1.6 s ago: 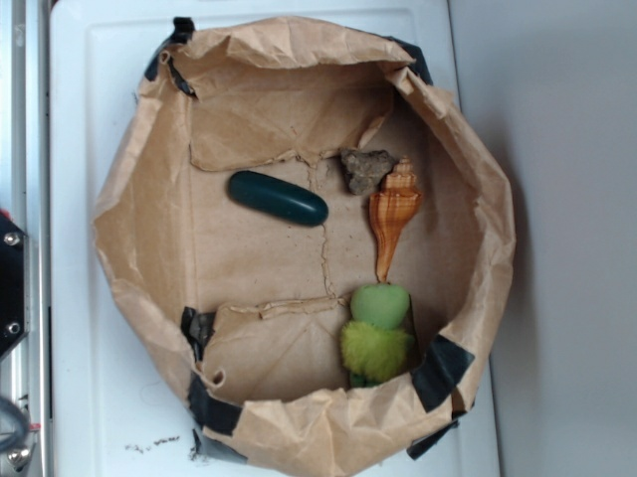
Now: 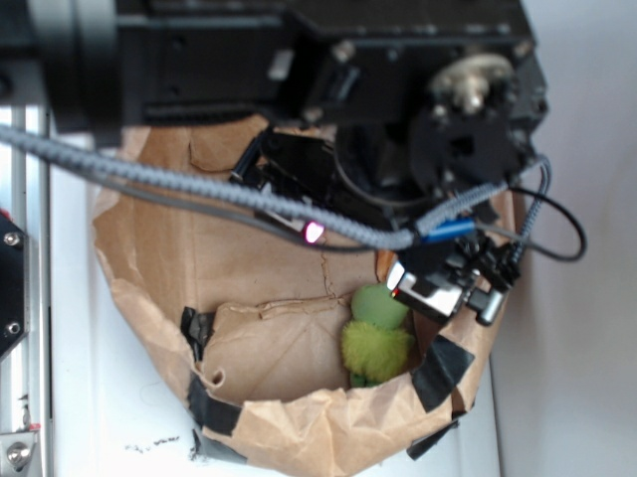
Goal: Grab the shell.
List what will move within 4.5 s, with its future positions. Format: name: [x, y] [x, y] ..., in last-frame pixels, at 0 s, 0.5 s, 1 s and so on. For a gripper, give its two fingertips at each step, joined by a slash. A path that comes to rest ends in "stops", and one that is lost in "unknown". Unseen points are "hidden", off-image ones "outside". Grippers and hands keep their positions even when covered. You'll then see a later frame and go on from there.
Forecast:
orange spiral seashell: [395, 211] [395, 211] [395, 211] [395, 211] [394, 210] [394, 209] [389, 214] [372, 224] [355, 234] [341, 241]
dark green toy cucumber: [278, 198] [278, 198] [278, 198] [278, 198] [275, 193] [273, 193] [274, 204] [270, 205] [265, 206] [262, 207]
black robot gripper: [317, 235]/[393, 276] [318, 226]/[387, 258] [339, 220]/[403, 245] [368, 228]/[427, 255] [369, 219]/[426, 247] [367, 212]/[421, 237] [365, 214]/[411, 233] [349, 220]/[392, 242] [333, 227]/[373, 251] [320, 232]/[358, 258]

